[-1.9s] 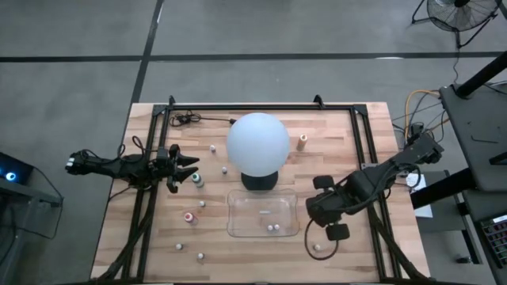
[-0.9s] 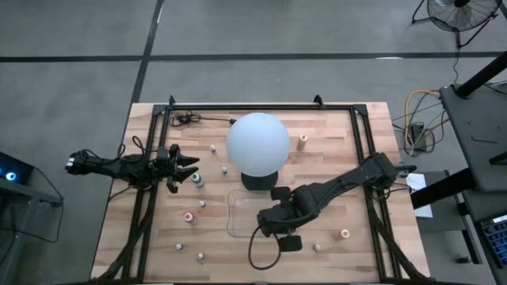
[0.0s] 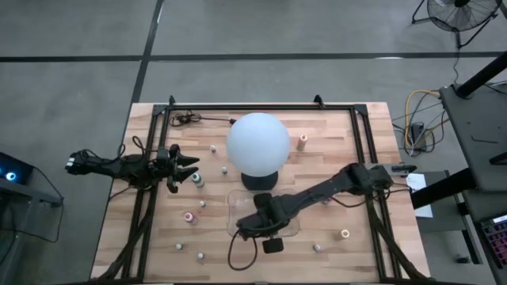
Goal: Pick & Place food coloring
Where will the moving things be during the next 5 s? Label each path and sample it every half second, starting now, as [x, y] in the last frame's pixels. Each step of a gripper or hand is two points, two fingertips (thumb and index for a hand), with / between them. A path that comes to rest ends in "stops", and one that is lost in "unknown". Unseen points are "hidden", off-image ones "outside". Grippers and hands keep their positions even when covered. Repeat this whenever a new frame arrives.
robot's right gripper: [263, 228]/[262, 224] [262, 229]/[261, 225] [262, 230]/[261, 227] [264, 234]/[263, 229] [265, 234]/[263, 226] [264, 234]/[262, 225] [259, 230]/[258, 220] [269, 236]/[268, 219] [295, 246]/[290, 227] [317, 249]/[313, 230] [319, 256]/[314, 238]

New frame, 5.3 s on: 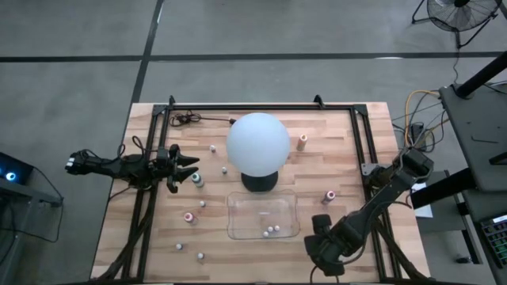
robot's right gripper: [319, 259]/[315, 241] [318, 258]/[315, 242] [318, 256]/[315, 242] [318, 255]/[315, 243] [317, 253]/[315, 245] [315, 253]/[314, 250] [320, 250]/[319, 246] [312, 239]/[311, 235] [295, 223]/[293, 220] [283, 222]/[281, 219] [282, 227]/[280, 224]

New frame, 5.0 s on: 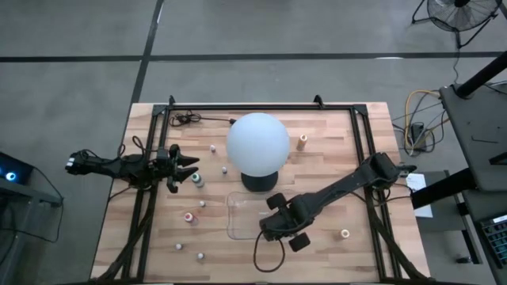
robot's right gripper: [282, 227]/[280, 224] [284, 230]/[282, 227] [283, 231]/[281, 228] [282, 231]/[280, 227] [282, 226]/[280, 223] [281, 224]/[279, 221] [281, 225]/[277, 219] [280, 224]/[276, 218] [270, 226]/[267, 215] [275, 231]/[275, 217] [290, 238]/[292, 219]

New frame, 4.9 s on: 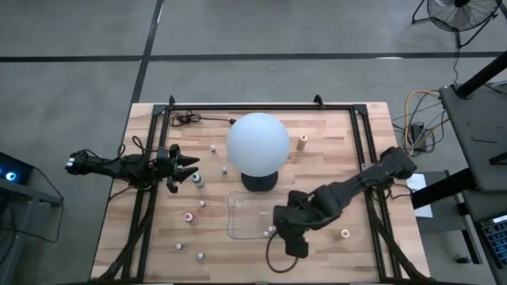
robot's right gripper: [285, 239]/[286, 221] [313, 223]/[317, 208] [326, 198]/[332, 185] [324, 184]/[332, 170] [316, 160]/[324, 147] [304, 133]/[312, 121] [287, 122]/[292, 110] [281, 129]/[284, 117] [277, 133]/[279, 121] [275, 135]/[277, 124] [276, 137]/[278, 126]

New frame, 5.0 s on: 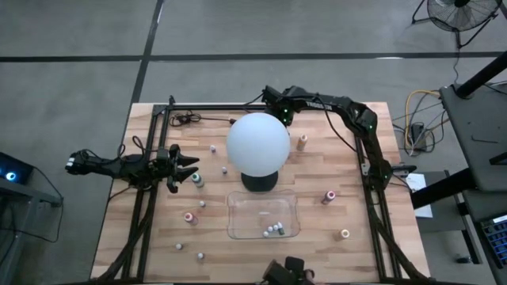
robot's right gripper: [276, 137]/[278, 126] [276, 137]/[277, 127] [276, 136]/[277, 129] [276, 134]/[277, 131] [277, 134]/[277, 132] [282, 126]/[282, 124] [298, 120]/[298, 117] [317, 133]/[317, 130] [332, 169]/[332, 166] [336, 196]/[336, 193] [319, 223]/[318, 219]

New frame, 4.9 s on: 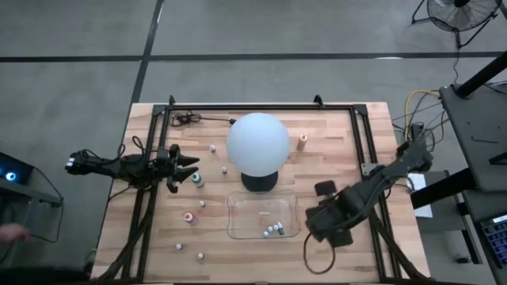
human hand: [21, 240]/[30, 236] [41, 177]/[50, 175] [41, 132]/[52, 133] outside outside outside outside outside outside outside outside
robot's right gripper: [325, 218]/[324, 214] [289, 232]/[288, 229] [271, 223]/[271, 220] [270, 222]/[269, 219] [265, 224]/[265, 221] [261, 226]/[260, 223] [260, 228]/[259, 224] [261, 230]/[259, 222] [259, 231]/[257, 219] [263, 228]/[262, 212] [280, 226]/[282, 205]

